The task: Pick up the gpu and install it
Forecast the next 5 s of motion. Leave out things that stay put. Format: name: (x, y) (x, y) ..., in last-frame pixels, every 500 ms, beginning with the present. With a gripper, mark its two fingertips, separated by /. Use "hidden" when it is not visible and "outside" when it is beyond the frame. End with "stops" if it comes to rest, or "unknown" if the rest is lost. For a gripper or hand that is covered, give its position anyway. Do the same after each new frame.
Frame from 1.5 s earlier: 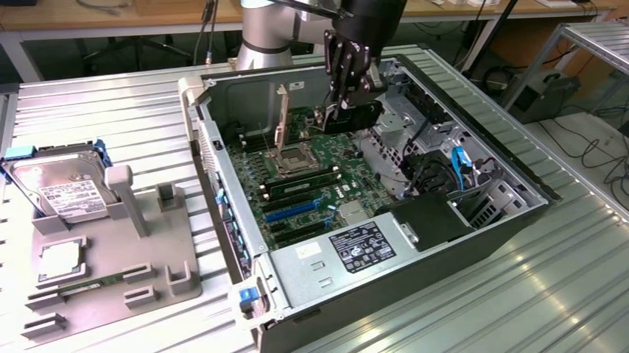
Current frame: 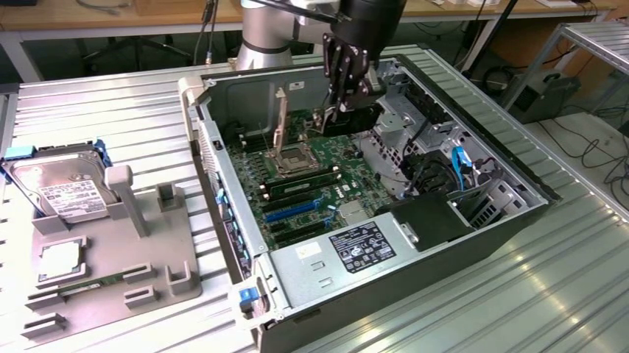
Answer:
graphics card with black fan: (328, 123) (327, 124) (326, 124) (326, 126) (325, 127) (324, 127) (323, 130) (323, 132) stops
gripper: (334, 111)/(339, 118) (334, 111)/(338, 119) (333, 112)/(338, 120) (332, 113)/(337, 120) (332, 113)/(336, 121) (331, 114)/(335, 122) (330, 116)/(335, 124) (330, 118)/(335, 126) stops

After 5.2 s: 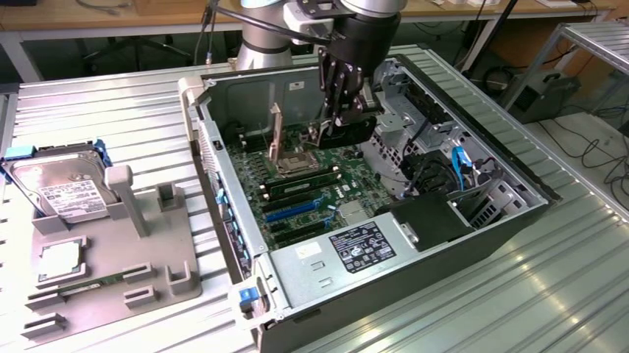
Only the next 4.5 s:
graphics card with black fan: (323, 137) (323, 139) (323, 140) (323, 142) (323, 144) (323, 146) (323, 148) (322, 149) stops
gripper: (330, 124)/(335, 131) (330, 126)/(335, 133) (330, 127)/(335, 135) (330, 129)/(335, 137) (330, 131)/(335, 138) (330, 132)/(335, 140) (330, 134)/(335, 142) (330, 136)/(335, 144) stops

